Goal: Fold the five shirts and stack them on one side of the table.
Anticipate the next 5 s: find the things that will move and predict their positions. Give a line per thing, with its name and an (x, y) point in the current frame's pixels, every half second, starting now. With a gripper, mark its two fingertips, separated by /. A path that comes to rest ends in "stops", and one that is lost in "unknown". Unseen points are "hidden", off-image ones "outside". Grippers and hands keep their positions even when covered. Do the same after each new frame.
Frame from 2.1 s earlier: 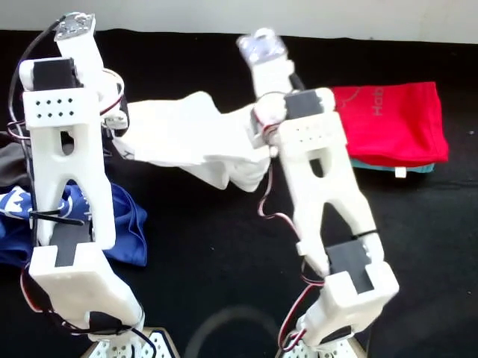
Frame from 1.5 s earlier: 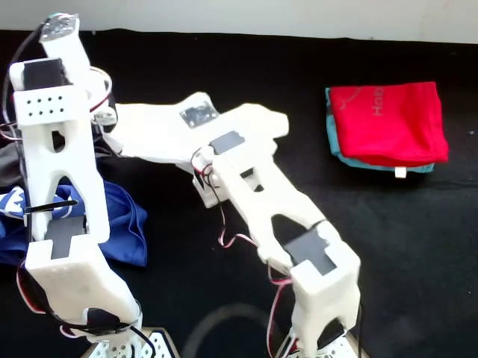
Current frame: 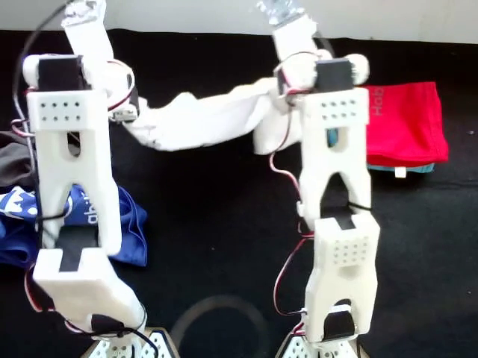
white printed T-shirt: (220, 122) (206, 137) (202, 157) (200, 177) (179, 185) (161, 190) (155, 192) (177, 175) (208, 156) (204, 162) (200, 164)
left gripper: (118, 118)/(122, 118) (99, 142)/(104, 142) (94, 172)/(98, 172) (92, 203)/(96, 203) (52, 198)/(56, 198) (25, 199)/(29, 199) (21, 199)/(25, 199) (51, 193)/(55, 193) (87, 188)/(91, 188) (93, 188)/(98, 188) (93, 185)/(97, 185)
right gripper: (279, 93)/(285, 92) (252, 115)/(258, 112) (239, 170)/(245, 166) (230, 233)/(236, 228) (236, 235)/(251, 223) (224, 234)/(246, 219) (225, 207)/(242, 197) (260, 161)/(267, 158) (299, 113)/(307, 112) (289, 138)/(303, 133) (260, 182)/(281, 172)

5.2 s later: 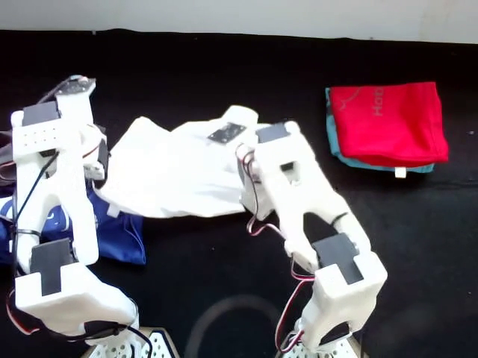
white printed T-shirt: (198, 165) (198, 154) (198, 153) (197, 153) (197, 152) (203, 149) (212, 143) (218, 143) (221, 152) (220, 162) (219, 171)
left gripper: (93, 183)/(97, 183) (88, 145)/(93, 145) (88, 144)/(92, 144) (87, 142)/(92, 142) (90, 142)/(95, 142) (100, 154)/(104, 154) (103, 158)/(108, 158) (108, 150)/(112, 150) (131, 183)/(137, 185) (142, 207)/(155, 213) (153, 230)/(172, 241)
right gripper: (249, 200)/(273, 188) (271, 164)/(285, 159) (266, 166)/(287, 158) (255, 176)/(279, 166) (252, 185)/(266, 178) (281, 167)/(287, 165) (314, 131)/(320, 129) (331, 105)/(338, 102) (340, 110)/(347, 107) (341, 125)/(348, 123) (342, 141)/(348, 139)

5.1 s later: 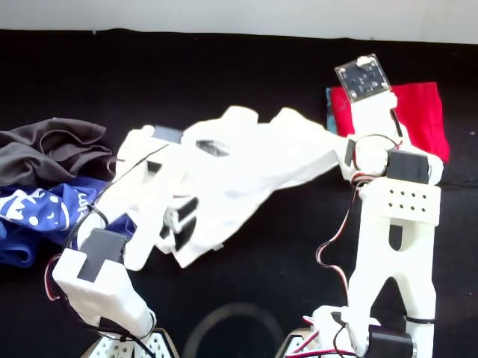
white printed T-shirt: (219, 173) (216, 167) (214, 163) (214, 164) (214, 162) (214, 161) (215, 163) (214, 168) (213, 170) (215, 166) (225, 151)
left gripper: (155, 235)/(176, 246) (151, 224)/(176, 236) (147, 214)/(175, 227) (146, 212)/(173, 225) (149, 210)/(165, 219) (154, 211)/(162, 216) (160, 214)/(171, 219) (156, 227)/(181, 241) (160, 239)/(179, 250) (164, 229)/(169, 232) (139, 189)/(144, 191)
right gripper: (342, 144)/(348, 142) (338, 144)/(344, 142) (335, 145)/(341, 142) (335, 145)/(341, 142) (335, 145)/(341, 142) (334, 145)/(340, 142) (334, 145)/(340, 142) (335, 145)/(341, 142) (335, 145)/(341, 142) (336, 143)/(342, 141) (354, 126)/(362, 124)

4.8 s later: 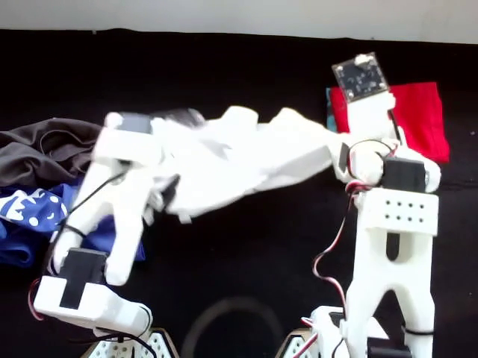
white printed T-shirt: (218, 160) (235, 136) (250, 155) (275, 180) (267, 216) (267, 210) (255, 179) (252, 192) (252, 200) (252, 210) (251, 213)
left gripper: (156, 209)/(161, 211) (113, 159)/(118, 161) (95, 152)/(101, 156) (107, 155)/(113, 159) (79, 182)/(86, 185) (100, 159)/(107, 162) (123, 118)/(128, 120) (134, 148)/(139, 150) (133, 180)/(138, 182) (129, 215)/(135, 217) (128, 230)/(139, 233)
right gripper: (338, 141)/(344, 139) (377, 103)/(388, 101) (406, 114)/(423, 105) (428, 130)/(446, 116) (449, 184)/(471, 177) (423, 132)/(444, 119) (360, 101)/(368, 98) (322, 134)/(329, 132) (320, 166)/(326, 164) (322, 206)/(328, 203) (324, 226)/(332, 223)

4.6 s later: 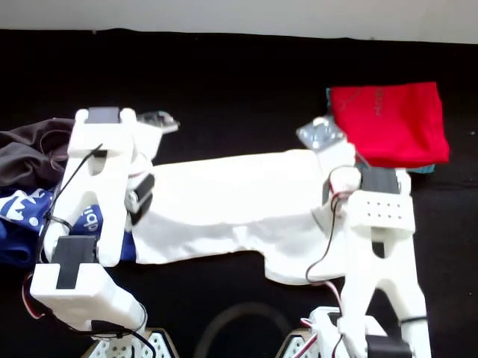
white printed T-shirt: (252, 212) (250, 213) (248, 214) (246, 215) (243, 215) (240, 215) (240, 215) (240, 215) (237, 211) (231, 204) (228, 200)
blue printed shirt: (70, 223) (70, 223) (70, 223) (69, 222) (54, 211) (33, 199) (33, 202) stops
dark gray shirt: (51, 152) (51, 152) (51, 152) (51, 152) (44, 145) (34, 135) stops
left gripper: (128, 222)/(134, 225) (128, 231)/(140, 235) (128, 241)/(146, 246) (102, 233)/(122, 235) (39, 203)/(53, 199) (1, 188)/(11, 184) outside (65, 176)/(85, 180) (117, 183)/(130, 187) (119, 181)/(125, 183) (116, 196)/(123, 198)
right gripper: (323, 214)/(329, 212) (325, 229)/(333, 226) (327, 244)/(337, 240) (331, 242)/(347, 237) (328, 222)/(350, 214) (314, 211)/(336, 204) (307, 207)/(329, 200) (301, 204)/(324, 198) (295, 199)/(315, 193) (287, 201)/(306, 195) (276, 205)/(296, 197)

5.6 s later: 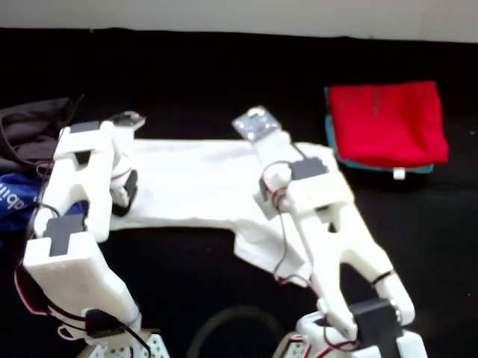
right gripper: (264, 210)/(285, 199) (250, 237)/(272, 225) (235, 248)/(254, 236) (238, 242)/(258, 227) (242, 240)/(258, 229) (240, 240)/(256, 229) (242, 236)/(260, 225) (236, 244)/(255, 231) (244, 247)/(260, 236) (265, 240)/(279, 232) (286, 233)/(299, 228)

